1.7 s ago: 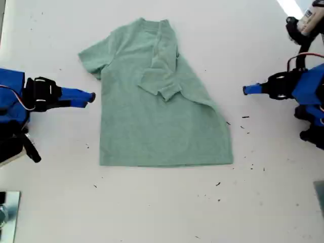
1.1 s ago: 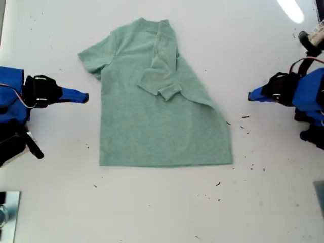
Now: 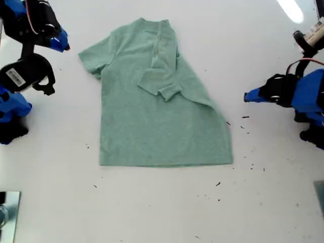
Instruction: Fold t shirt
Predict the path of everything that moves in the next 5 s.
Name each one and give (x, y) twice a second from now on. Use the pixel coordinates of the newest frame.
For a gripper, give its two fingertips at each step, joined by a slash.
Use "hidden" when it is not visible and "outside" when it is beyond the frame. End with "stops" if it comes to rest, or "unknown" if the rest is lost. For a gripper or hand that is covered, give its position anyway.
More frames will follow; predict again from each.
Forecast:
green t-shirt: (153, 103) (153, 103) (153, 102) (152, 101) (152, 101) (158, 107) stops
robot's left gripper: (70, 48)/(70, 48) (80, 56)/(99, 54) (79, 57)/(96, 54) (90, 57)/(90, 57) (114, 31)/(114, 31) (166, 65)/(167, 65) (124, 31)/(133, 30) (84, 100)/(84, 100) stops
robot's right gripper: (248, 99)/(247, 99) (248, 99)/(247, 99) (248, 100)/(247, 99) (249, 102)/(248, 102) (249, 104)/(248, 104) (248, 109)/(247, 108) (248, 110)/(247, 110) (246, 110)/(246, 110) (255, 104)/(253, 104) (237, 109)/(216, 117) (237, 134)/(220, 139)

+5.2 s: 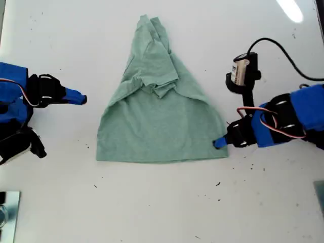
green t-shirt: (159, 108) (173, 110) (169, 110) (164, 109) (164, 109) (164, 109) (164, 109) (164, 109) (162, 109) (158, 108) (143, 106)
robot's left gripper: (84, 101)/(84, 101) (84, 101)/(84, 101) (84, 101)/(84, 101) (84, 101)/(84, 101) (84, 101)/(84, 101) (84, 102)/(84, 102) (78, 118)/(78, 118) (91, 138)/(107, 140) (118, 152)/(129, 154) (124, 154)/(124, 154) (95, 131)/(96, 131)
robot's right gripper: (235, 137)/(222, 141) (239, 134)/(238, 134) (222, 126)/(221, 126) (167, 142)/(165, 143) (209, 112)/(200, 116) (254, 105)/(253, 105) (252, 105)/(250, 105) (250, 104)/(249, 105) stops

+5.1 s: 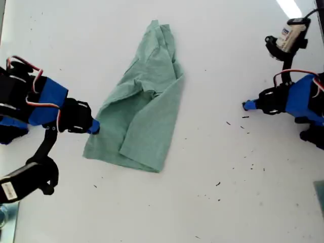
green t-shirt: (141, 106) (153, 98) (153, 98) (153, 98) (153, 98) (153, 98) (154, 98) (156, 101) (157, 130) (155, 106) (156, 101)
robot's left gripper: (96, 131)/(96, 131) (149, 136)/(149, 136) (159, 136)/(167, 139) (92, 114)/(96, 114) (90, 121)/(98, 121) (122, 144)/(137, 150) (132, 149)/(145, 154) (148, 153)/(148, 153) (152, 188)/(152, 188) (156, 126)/(156, 126) (138, 77)/(155, 77)
robot's right gripper: (248, 104)/(247, 105) (249, 104)/(247, 105) (249, 104)/(247, 105) (249, 104)/(247, 105) (232, 109)/(222, 114) (177, 142)/(157, 154) (172, 152)/(155, 161) (168, 154)/(166, 155) (168, 192)/(166, 195) (165, 118)/(163, 119) (183, 55)/(160, 57)

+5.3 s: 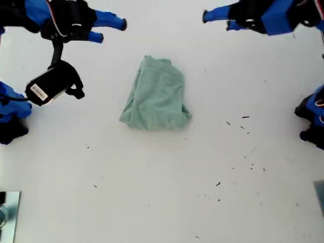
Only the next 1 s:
robot's left gripper: (112, 40)/(126, 32) (88, 96)/(90, 95) (87, 119)/(90, 118)
robot's right gripper: (224, 19)/(209, 12) (243, 91)/(233, 91) (251, 98)/(243, 99)

